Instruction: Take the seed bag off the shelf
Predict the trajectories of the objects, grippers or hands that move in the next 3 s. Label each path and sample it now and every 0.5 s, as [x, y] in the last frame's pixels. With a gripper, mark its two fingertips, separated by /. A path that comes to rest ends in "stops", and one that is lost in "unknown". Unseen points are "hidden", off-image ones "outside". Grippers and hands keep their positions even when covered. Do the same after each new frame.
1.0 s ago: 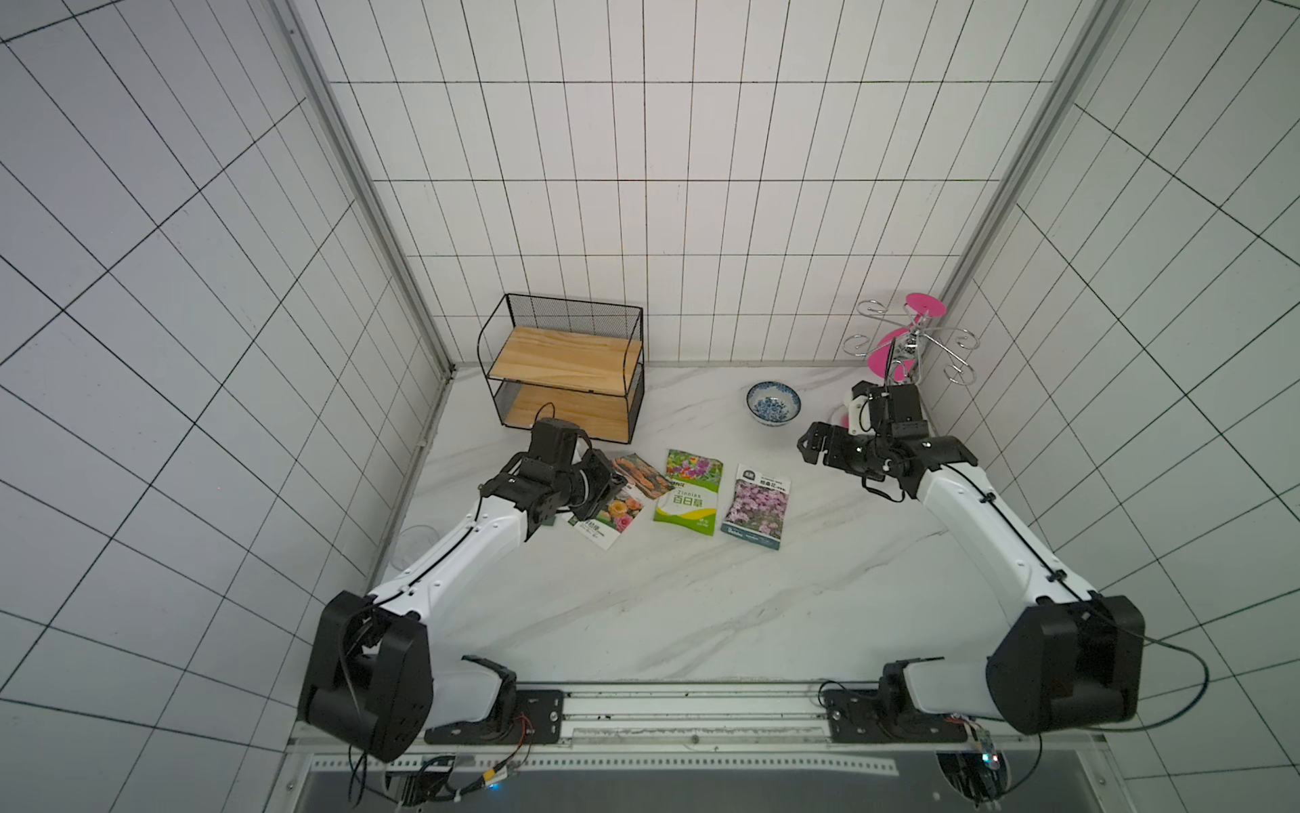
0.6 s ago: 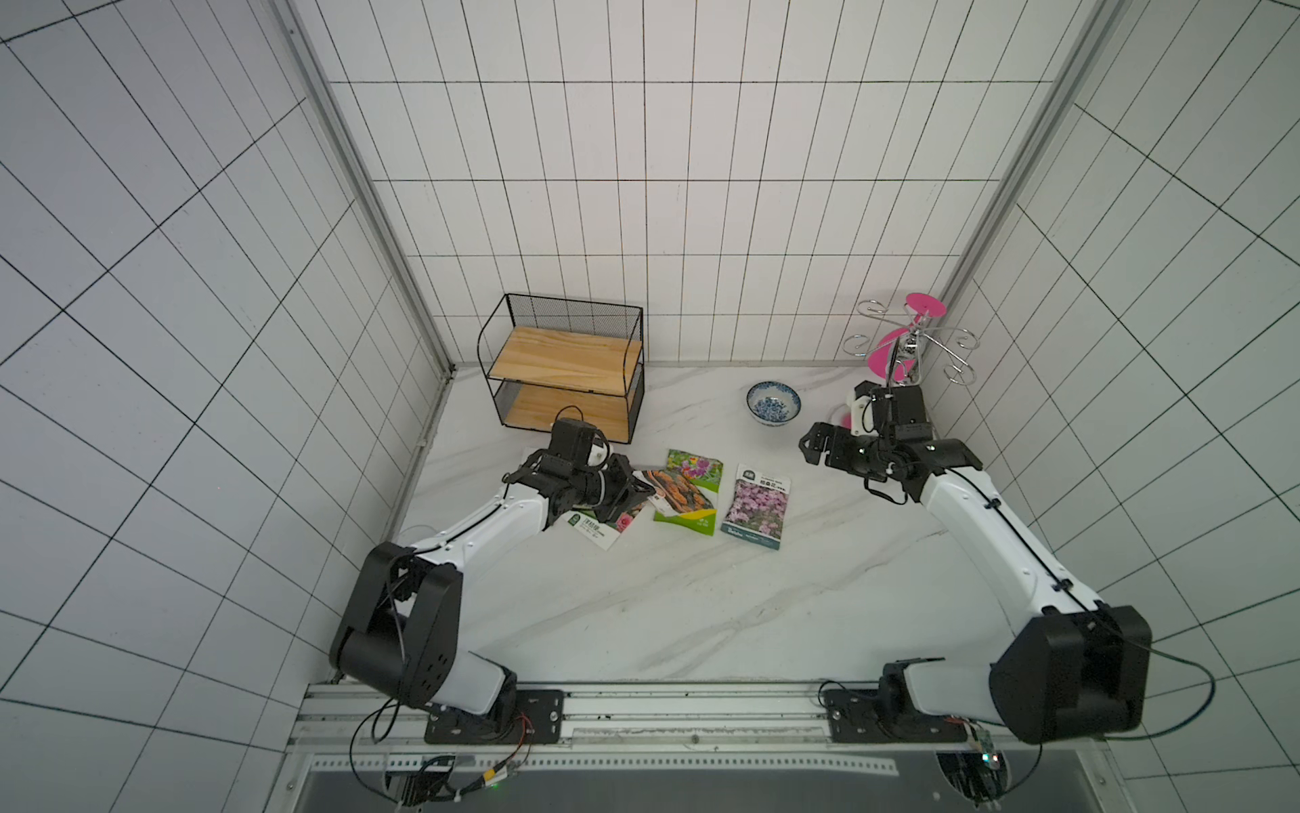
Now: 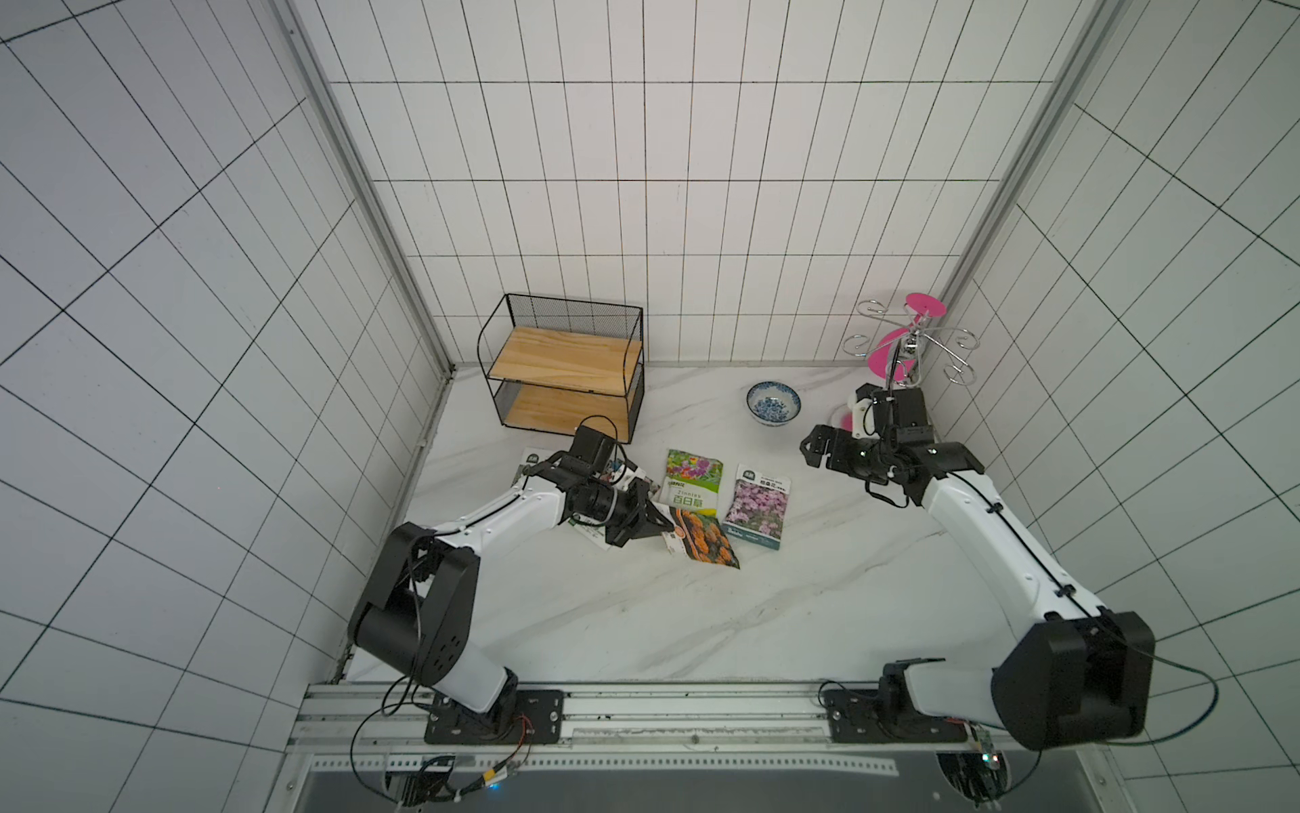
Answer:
orange marigold seed bag: [699, 535] [697, 584] stops
robot's left gripper: [673, 528]/[673, 528] [640, 589]/[668, 567] [598, 522]/[638, 494] [491, 471]/[532, 447] [466, 463]/[510, 442] [495, 475]/[541, 465] [495, 460]/[541, 453]
robot's right gripper: [801, 446]/[849, 459] [801, 452]/[848, 465] [826, 450]/[875, 465] [852, 468]/[904, 480] [853, 460]/[904, 470] stops

